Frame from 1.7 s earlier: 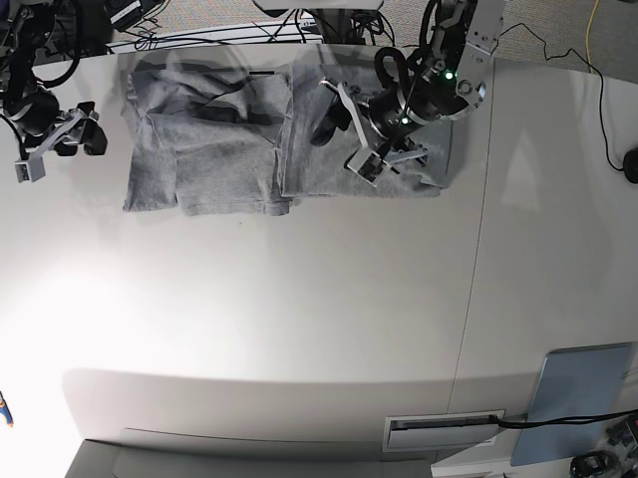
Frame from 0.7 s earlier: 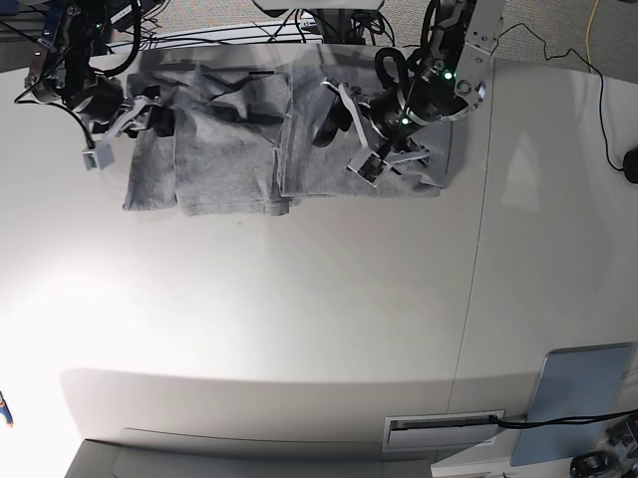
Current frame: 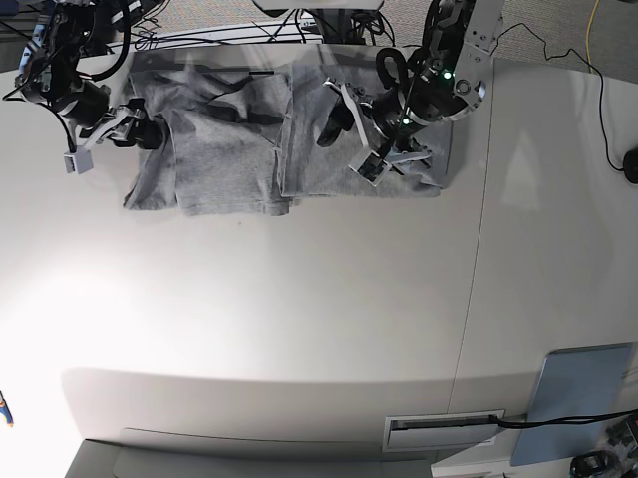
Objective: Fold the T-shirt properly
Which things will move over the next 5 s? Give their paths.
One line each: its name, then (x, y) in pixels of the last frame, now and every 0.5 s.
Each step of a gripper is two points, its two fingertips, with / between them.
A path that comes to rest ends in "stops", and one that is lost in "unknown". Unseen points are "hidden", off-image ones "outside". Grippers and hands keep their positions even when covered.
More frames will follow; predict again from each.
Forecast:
grey printed T-shirt: (284, 137) (284, 137) (283, 137) (283, 137) (270, 139) (237, 142) (204, 145) (244, 145) (256, 147) (261, 149) (263, 149)
robot's left gripper: (354, 169)/(324, 147) (354, 169)/(325, 147) (355, 167)/(326, 145) (355, 167)/(326, 145) (356, 166)/(326, 143) (358, 160)/(329, 138) (354, 155)/(326, 136) (341, 151)/(313, 131) (342, 151)/(315, 131) (343, 151)/(315, 132) (370, 161)/(342, 144)
robot's right gripper: (165, 134)/(142, 134) (173, 134)/(152, 133) (154, 137)/(134, 134) (170, 133)/(151, 129) (198, 141)/(177, 142) (153, 143)/(151, 143) (97, 174)/(94, 175) (254, 168)/(251, 169) (312, 159)/(310, 160) (347, 151)/(326, 167) (302, 170)/(279, 183)

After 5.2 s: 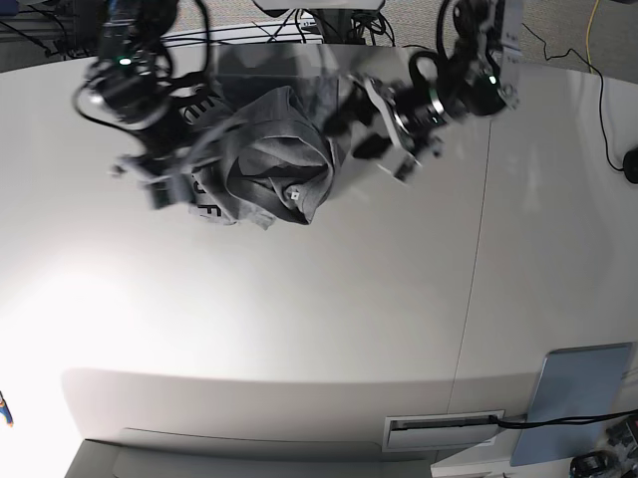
grey printed T-shirt: (263, 149) (263, 149) (270, 146) (281, 141) (307, 145) (334, 159) (346, 164) stops
robot's left gripper: (354, 154)/(326, 134) (314, 128)/(283, 109) (305, 117)/(303, 115) (384, 92)/(382, 91) (426, 148)/(424, 147) (417, 232)/(416, 231) (450, 272)/(422, 256) (477, 213)/(449, 200) (484, 175)/(457, 163) (476, 172)/(448, 160) (481, 168)/(453, 158)
robot's right gripper: (228, 185)/(204, 194) (104, 184)/(81, 185) (104, 183)/(81, 185) (99, 185)/(77, 187) (99, 186)/(76, 188) (99, 184)/(76, 186) (115, 184)/(92, 186) (247, 212)/(228, 220) (291, 221)/(276, 228) (284, 255)/(283, 255) (285, 279)/(265, 289)

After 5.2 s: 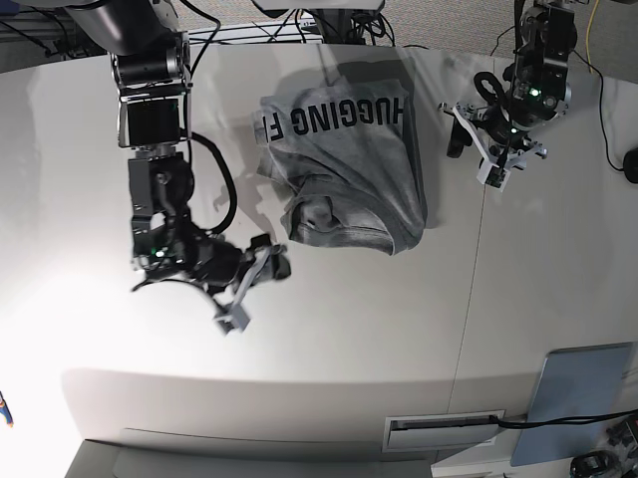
grey printed T-shirt: (349, 163) (349, 163) (348, 165) (337, 189) (333, 191) stops
robot's left gripper: (482, 168)/(454, 157) (482, 168)/(454, 156) (482, 168)/(454, 156) (483, 168)/(455, 156) (483, 168)/(455, 156) (478, 166)/(458, 158) (476, 125)/(476, 125) (504, 62)/(504, 62) outside outside outside
robot's right gripper: (290, 264)/(266, 272) (319, 231)/(295, 241) (299, 244)/(297, 244) (297, 307)/(295, 308) (282, 311)/(273, 318) (299, 302)/(283, 312) (182, 216)/(181, 216) (127, 59)/(127, 59) outside outside outside

